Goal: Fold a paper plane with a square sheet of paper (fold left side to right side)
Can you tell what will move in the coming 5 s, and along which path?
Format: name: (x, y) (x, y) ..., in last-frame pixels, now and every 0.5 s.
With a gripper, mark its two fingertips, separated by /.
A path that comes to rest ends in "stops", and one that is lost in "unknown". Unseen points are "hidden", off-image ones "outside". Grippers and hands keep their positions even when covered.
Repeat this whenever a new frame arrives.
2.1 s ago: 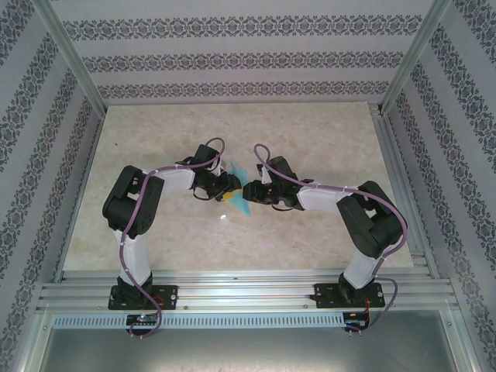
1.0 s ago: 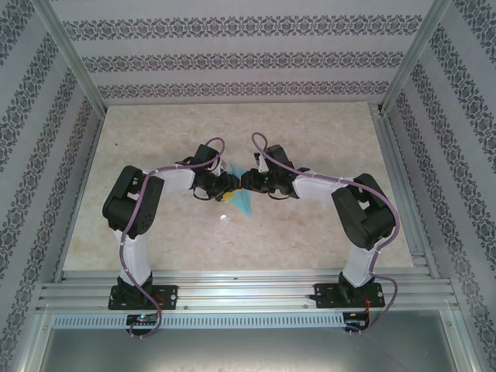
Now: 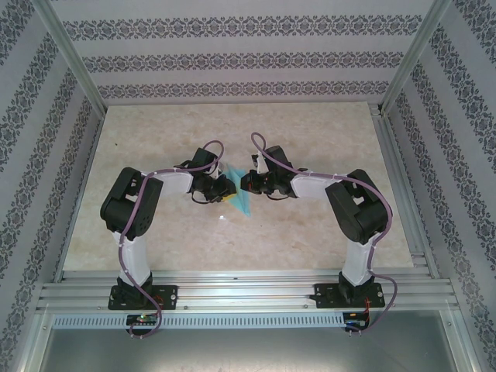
robot's left gripper: (232, 197)/(235, 195) (232, 197)/(235, 195) (232, 197)/(234, 196) (232, 197)/(233, 196) (232, 198)/(233, 197) (232, 198)/(233, 197) (232, 198)/(233, 197) (231, 197)/(235, 194) (230, 191)/(231, 190) (238, 188)/(239, 188) (238, 190)/(238, 190)

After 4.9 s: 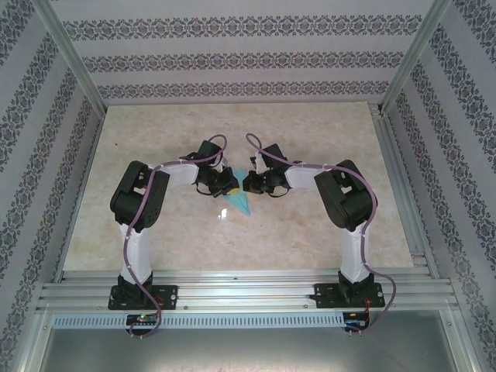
robot's right gripper: (244, 190)/(244, 190) (246, 189)/(249, 190) (241, 201)/(245, 202) (240, 207)/(244, 207) (241, 208)/(244, 208) (241, 209)/(244, 210) (243, 210)/(245, 210) (249, 216)/(249, 216) (253, 218)/(254, 218) (245, 211)/(246, 212) (247, 212)/(248, 212)

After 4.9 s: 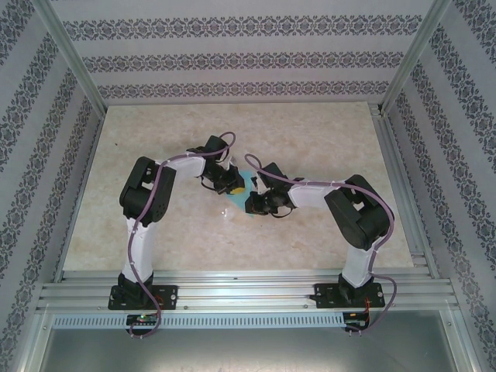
robot's left gripper: (241, 191)/(243, 190) (240, 186)/(242, 185) (234, 176)/(237, 174) (217, 153)/(220, 152) (227, 162)/(229, 161) (245, 182)/(247, 181) stops
robot's right gripper: (247, 212)/(248, 212) (248, 211)/(248, 211) (248, 211)/(248, 211) (248, 212)/(248, 212) (248, 213)/(248, 213) (248, 213)/(248, 213) (250, 213)/(251, 214) (242, 196)/(242, 196) (241, 196)/(241, 196) (247, 207)/(248, 207) (255, 220)/(256, 221)

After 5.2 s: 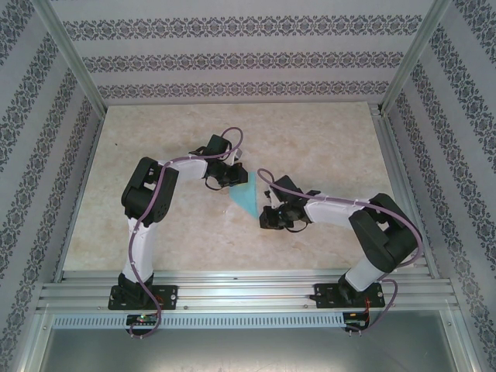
robot's left gripper: (245, 182)/(247, 182) (245, 181)/(247, 181) (243, 172)/(246, 171) (250, 196)/(251, 196) (250, 197)/(251, 197) (250, 196)/(251, 195) (249, 190)/(250, 190) (237, 167)/(239, 166) (214, 154)/(221, 151) (201, 189)/(212, 184) (200, 189)/(211, 184)
robot's right gripper: (261, 225)/(262, 225) (248, 207)/(249, 207) (251, 212)/(252, 212) (251, 212)/(252, 212) (251, 212)/(252, 212) (251, 213)/(252, 213) (249, 212)/(251, 212) (250, 212)/(251, 212) (250, 210)/(259, 210) (251, 181)/(261, 182) (250, 186)/(252, 187)

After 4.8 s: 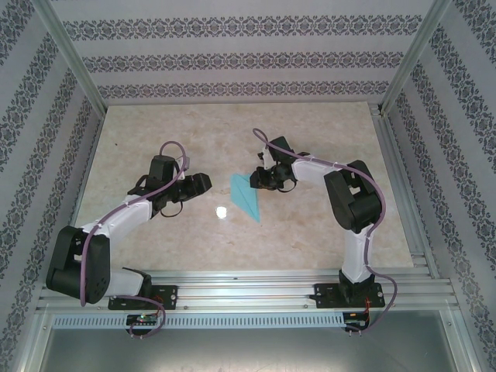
light blue folded paper: (245, 195) (244, 195) (256, 189) (274, 182) (281, 185) (287, 188) (270, 187) (253, 186) (252, 175) (255, 168) (257, 180)
robot's left gripper: (200, 189)/(211, 184) (200, 189)/(211, 184) (203, 190)/(214, 185) (241, 192)/(256, 197) (271, 208)/(289, 223) (273, 215)/(282, 224) (275, 219)/(275, 219) (248, 209)/(248, 209) (252, 196)/(252, 196) (253, 191)/(253, 191) (249, 198)/(252, 196)
robot's right gripper: (251, 186)/(256, 187) (249, 188)/(253, 189) (252, 187)/(252, 187) (278, 176)/(278, 176) (290, 184)/(290, 184) (290, 185)/(290, 186) (285, 179)/(290, 184) (308, 157)/(327, 173) (284, 174)/(290, 185) (266, 169)/(268, 179) (265, 172)/(265, 172)

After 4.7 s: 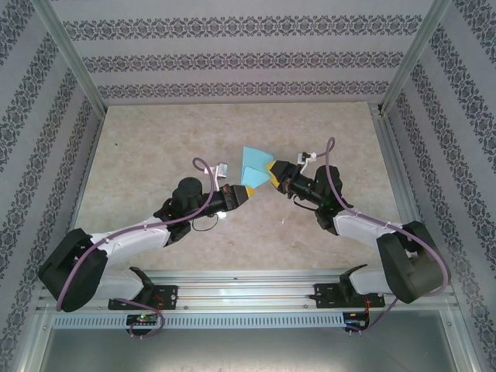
light blue folded paper: (256, 167) (257, 186) (259, 205) (259, 204) (258, 204) (257, 204) (252, 204) (250, 204) (248, 204) (245, 204) (243, 204)
robot's left gripper: (253, 192)/(253, 192) (238, 208)/(248, 205) (216, 225)/(234, 233) (247, 223)/(263, 238) (255, 225)/(262, 232) (254, 229)/(255, 230) (246, 223)/(246, 223) (243, 222)/(243, 222) (242, 222)/(242, 222) stops
robot's right gripper: (265, 167)/(266, 172) (262, 180)/(262, 180) (265, 201)/(265, 202) (268, 207)/(268, 207) (268, 207)/(268, 207) (269, 198)/(274, 204) (281, 200)/(282, 201) (266, 199)/(266, 199) (258, 195)/(260, 196) (249, 198)/(250, 199) (242, 200)/(243, 202)

